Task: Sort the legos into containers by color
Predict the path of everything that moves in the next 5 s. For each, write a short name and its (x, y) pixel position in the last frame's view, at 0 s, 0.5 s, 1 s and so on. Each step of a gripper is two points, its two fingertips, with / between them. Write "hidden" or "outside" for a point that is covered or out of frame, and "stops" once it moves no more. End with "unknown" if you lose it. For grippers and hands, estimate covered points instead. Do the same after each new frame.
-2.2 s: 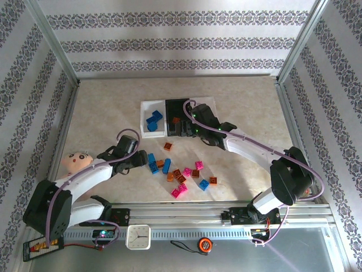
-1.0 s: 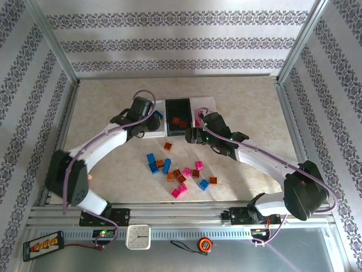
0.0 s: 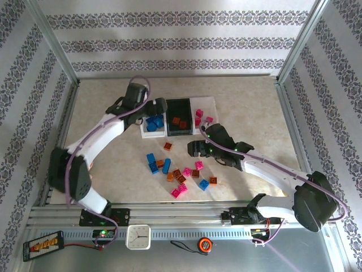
pink lego brick: (199, 165) (199, 165) hidden hidden (205, 127) (202, 121) hidden (203, 117) stops
blue lego brick: (150, 158) (150, 158) (150, 158) (150, 158) (150, 158) (150, 158) (150, 158) hidden hidden hidden (156, 118)
robot's left gripper: (146, 109)/(163, 106) (135, 144)/(151, 139) (133, 150)/(149, 145) (132, 150)/(149, 145) (131, 150)/(148, 145) (131, 151)/(148, 146) (131, 154)/(147, 150) (141, 161)/(156, 159) (146, 158)/(152, 157) (145, 132)/(151, 131) (151, 111)/(156, 110)
robot's right gripper: (190, 147)/(206, 146) (192, 161)/(204, 160) (196, 163)/(205, 163) (198, 164)/(204, 163) (203, 126)/(208, 126) (200, 113)/(206, 113) (196, 114)/(210, 115) (195, 124)/(209, 125) (196, 124)/(210, 125) (196, 131)/(211, 131) (197, 142)/(211, 142)

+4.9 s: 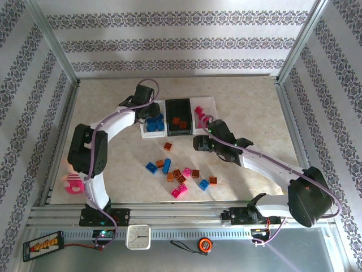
blue lego brick: (156, 118) (157, 115) (157, 111) (157, 111) (157, 111) (157, 111) hidden hidden hidden (158, 110) (158, 110)
blue lego brick: (204, 185) (204, 185) (204, 185) hidden (204, 186) (200, 181) (183, 159) (165, 137) (151, 119) (150, 115) (150, 115)
robot's left gripper: (150, 111)/(156, 110) (147, 109)/(161, 106) (139, 134)/(156, 130) (135, 145)/(151, 141) (134, 146)/(151, 141) (130, 147)/(147, 141) (125, 152)/(143, 147) (126, 155)/(143, 150) (130, 157)/(145, 153) (143, 162)/(157, 162) (145, 163)/(161, 166)
robot's right gripper: (197, 141)/(211, 141) (197, 152)/(212, 152) (197, 178)/(211, 175) (200, 191)/(213, 187) (197, 186)/(208, 182) (197, 180)/(202, 178) (154, 123)/(158, 122) (145, 110)/(151, 109) (145, 113)/(158, 110) (170, 131)/(184, 128) (178, 131)/(192, 129)

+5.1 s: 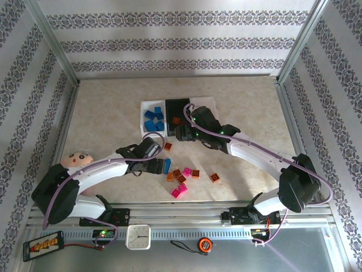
long blue lego brick: (166, 166) (168, 164) (168, 164) (168, 164) (168, 164) (168, 164) hidden hidden hidden (155, 122) hidden
robot's left gripper: (145, 163)/(161, 167) (146, 166)/(160, 170) (148, 160)/(158, 162) (146, 120)/(156, 120) (145, 108)/(160, 107) (136, 116)/(155, 114) (124, 145)/(142, 142) (123, 148)/(141, 144) (123, 150)/(141, 145) (122, 153)/(139, 148) (124, 156)/(141, 151)
robot's right gripper: (179, 131)/(192, 129) (183, 129)/(197, 128) (186, 128)/(200, 127) (190, 133)/(204, 132) (192, 136)/(206, 136) (176, 155)/(188, 150) (163, 169)/(175, 162) (164, 168)/(173, 162) (170, 162)/(175, 159) (154, 127)/(158, 125) (146, 112)/(151, 111)

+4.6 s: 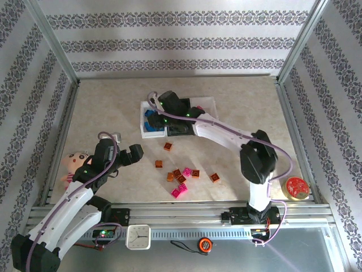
orange lego brick: (159, 164) (159, 164) (159, 164) hidden hidden hidden hidden (181, 116) hidden (184, 110) (184, 110)
robot's left gripper: (122, 154)/(140, 149) (124, 156)/(141, 151) (127, 157)/(144, 153) (148, 160)/(162, 160) (154, 162)/(163, 163) (163, 151)/(168, 151) (177, 111)/(182, 111) (175, 108)/(186, 109) (168, 110)/(185, 109) (153, 140)/(170, 139) (146, 142)/(163, 140)
robot's right gripper: (151, 120)/(155, 118) (144, 110)/(151, 109) (145, 110)/(159, 108) (172, 132)/(187, 128) (190, 142)/(205, 141) (199, 141)/(215, 141) (204, 146)/(219, 146) (207, 153)/(222, 154) (208, 166)/(223, 166) (207, 176)/(220, 174) (210, 178)/(215, 177)

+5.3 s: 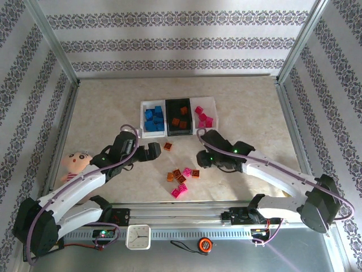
robot's left gripper: (141, 150)/(159, 148) (139, 154)/(156, 151) (138, 157)/(155, 155) stops
robot's right gripper: (201, 159)/(206, 159) (176, 120)/(181, 119) (169, 113)/(179, 112) (170, 117)/(185, 114) (190, 159)/(205, 156) (192, 172)/(205, 169) (195, 172)/(207, 170) (193, 173)/(206, 171) (199, 171)/(205, 170) (180, 129)/(186, 128) (172, 117)/(181, 115)

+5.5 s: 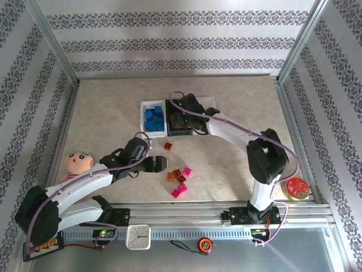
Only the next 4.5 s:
orange lego brick: (170, 177) hidden hidden hidden hidden (179, 114) stops
robot's left gripper: (151, 162)/(165, 163) (163, 177)/(174, 181) (170, 176)/(174, 178) (171, 152)/(173, 152) (178, 112)/(180, 112) (175, 107)/(183, 107) (163, 98)/(181, 99) (133, 137)/(151, 137) (124, 152)/(141, 150) (121, 154)/(139, 151)
robot's right gripper: (176, 120)/(190, 119) (187, 128)/(202, 128) (193, 133)/(208, 132) (202, 139)/(217, 139) (208, 148)/(223, 148) (205, 154)/(220, 154) (191, 161)/(205, 158) (170, 157)/(185, 153) (162, 145)/(177, 144) (165, 146)/(172, 146)

